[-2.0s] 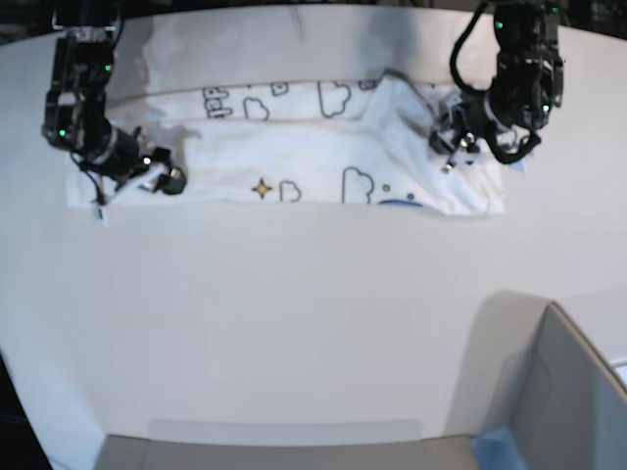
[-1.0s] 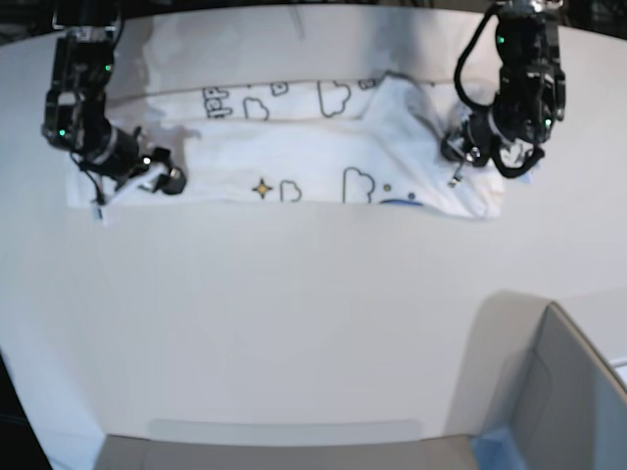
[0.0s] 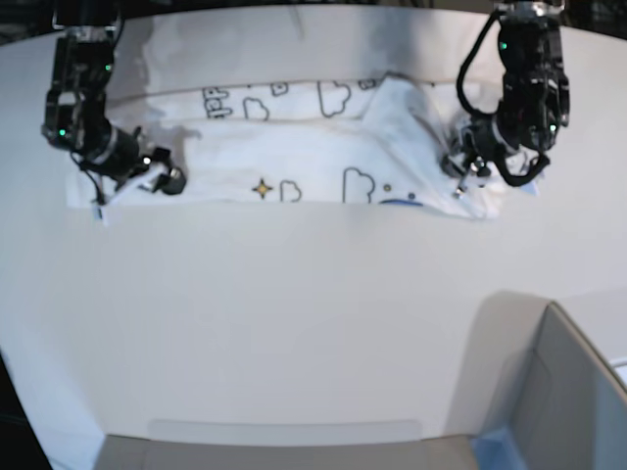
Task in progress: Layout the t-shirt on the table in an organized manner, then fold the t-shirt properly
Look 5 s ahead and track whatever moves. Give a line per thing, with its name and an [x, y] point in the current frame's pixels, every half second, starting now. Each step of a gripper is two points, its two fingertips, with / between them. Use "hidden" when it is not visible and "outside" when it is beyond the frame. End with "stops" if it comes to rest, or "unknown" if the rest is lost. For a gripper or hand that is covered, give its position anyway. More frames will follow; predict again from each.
white printed t-shirt: [291, 147] [292, 148] [293, 151] [293, 152] [294, 156] [294, 156] [292, 154] [285, 150] [286, 151] [290, 157] [294, 163]
robot's left gripper: [446, 163]/[437, 175] [463, 153]/[454, 166] [466, 170]/[457, 182] [448, 187]/[438, 199] [458, 190]/[456, 193] [473, 173]/[471, 175] [511, 182]/[509, 185] [470, 185]/[469, 188] [443, 180]/[441, 183] stops
robot's right gripper: [173, 180]/[159, 174] [173, 181]/[159, 174] [173, 180]/[159, 174] [173, 180]/[159, 174] [173, 180]/[159, 174] [172, 180]/[159, 174] [172, 181]/[159, 175] [129, 202]/[112, 195] [69, 134]/[62, 122] [82, 120]/[74, 104] [90, 167]/[83, 150]

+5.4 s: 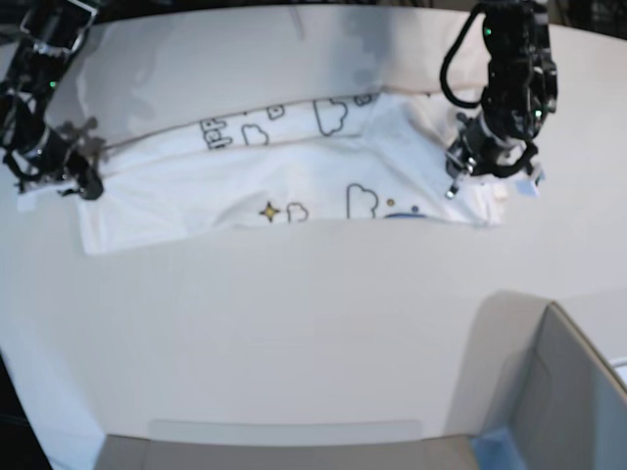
white printed t-shirt: [298, 167] [297, 167] [297, 166] [309, 166] [321, 166] [340, 165] [350, 164] [351, 163] stops
robot's left gripper: [443, 178]/[441, 181] [442, 177]/[440, 179] [443, 177]/[441, 179] [443, 176]/[441, 178] [443, 176]/[441, 178] [443, 176]/[441, 178] [443, 176]/[442, 178] [443, 176]/[442, 178] [444, 176]/[442, 178] [444, 172]/[437, 181] [464, 163]/[447, 181]
robot's right gripper: [98, 186]/[95, 181] [78, 174]/[65, 158] [78, 181]/[68, 164] [106, 196]/[101, 190] [149, 219]/[145, 219] [238, 198]/[234, 200] [273, 198]/[269, 200] [288, 184]/[285, 186] [321, 171]/[296, 191] [287, 205]/[257, 220] [248, 168]/[220, 179]

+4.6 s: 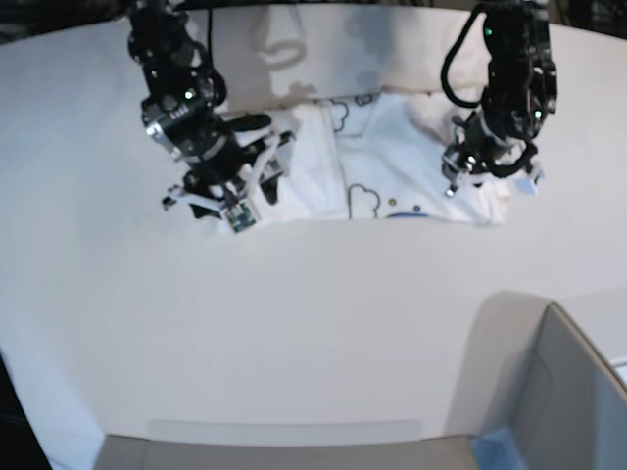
white printed t-shirt: [355, 162] [355, 162] [355, 162] [355, 162] [355, 162] [354, 165] [358, 173] [376, 184] [379, 188] [361, 190] [343, 193]
robot's left gripper: [445, 170]/[436, 182] [473, 165]/[455, 182] [499, 166]/[480, 183] [506, 152]/[488, 168] [477, 149]/[457, 164] [480, 153]/[459, 166] [467, 172]/[464, 173] [502, 209]/[500, 210] [490, 214]/[487, 215] [432, 227]/[430, 227] [357, 222]/[355, 223]
robot's right gripper: [262, 204]/[232, 217] [247, 165]/[220, 176] [246, 164]/[219, 174] [246, 161]/[219, 172] [246, 161]/[219, 172] [245, 161]/[218, 172] [246, 163]/[219, 173] [271, 175]/[244, 186] [273, 175]/[246, 186] [284, 173]/[258, 185] [299, 177]/[273, 188]

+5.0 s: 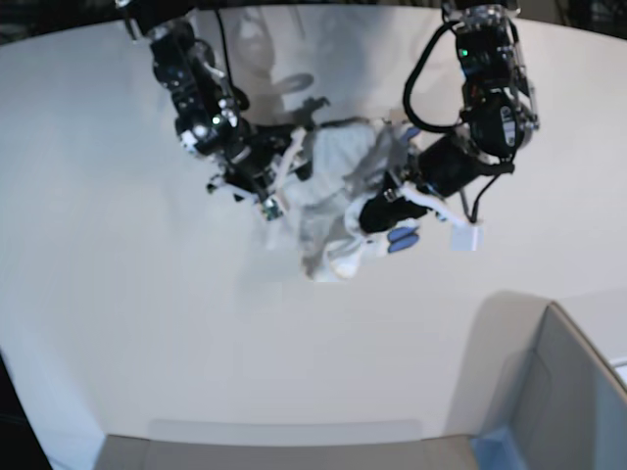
white printed t-shirt: [343, 193] [346, 187] [342, 186] [338, 184] [335, 184] stops
robot's left gripper: [357, 222]/[355, 223] [339, 212]/[336, 212] [324, 208]/[321, 208] [294, 201]/[291, 202] [294, 195]/[290, 196] [262, 207]/[256, 208] [337, 205]/[332, 207] [278, 174]/[272, 174] [255, 163]/[249, 164] [348, 176]/[347, 176] [373, 159]/[372, 159]
robot's right gripper: [299, 177]/[273, 188] [312, 173]/[286, 183] [287, 206]/[259, 212] [257, 191]/[231, 193] [225, 202]/[199, 199] [224, 203]/[198, 200] [159, 213]/[135, 205] [144, 215]/[122, 205] [133, 220]/[112, 208] [222, 238]/[222, 238] [279, 203]/[279, 203]

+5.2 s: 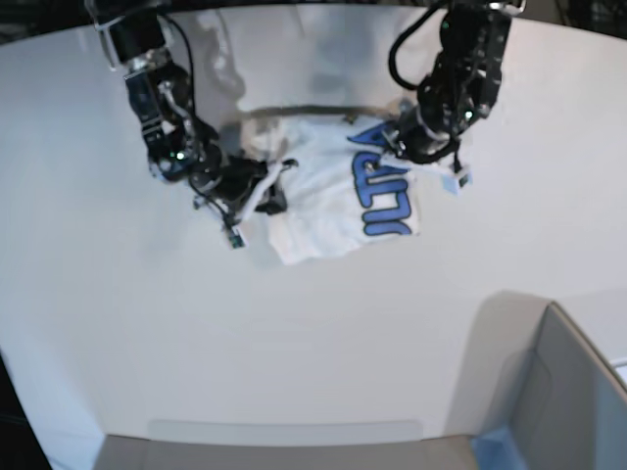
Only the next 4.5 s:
robot's left gripper: [380, 158]/[379, 159] [395, 203]/[394, 203] [477, 197]/[477, 197] [501, 171]/[500, 171] [489, 69]/[488, 69] [465, 3]/[464, 3] outside outside outside outside
robot's right gripper: [271, 211]/[271, 211] [268, 246]/[268, 246] [197, 193]/[197, 193] [194, 139]/[194, 139] [169, 57]/[169, 57] [143, 12]/[143, 12] outside outside outside outside

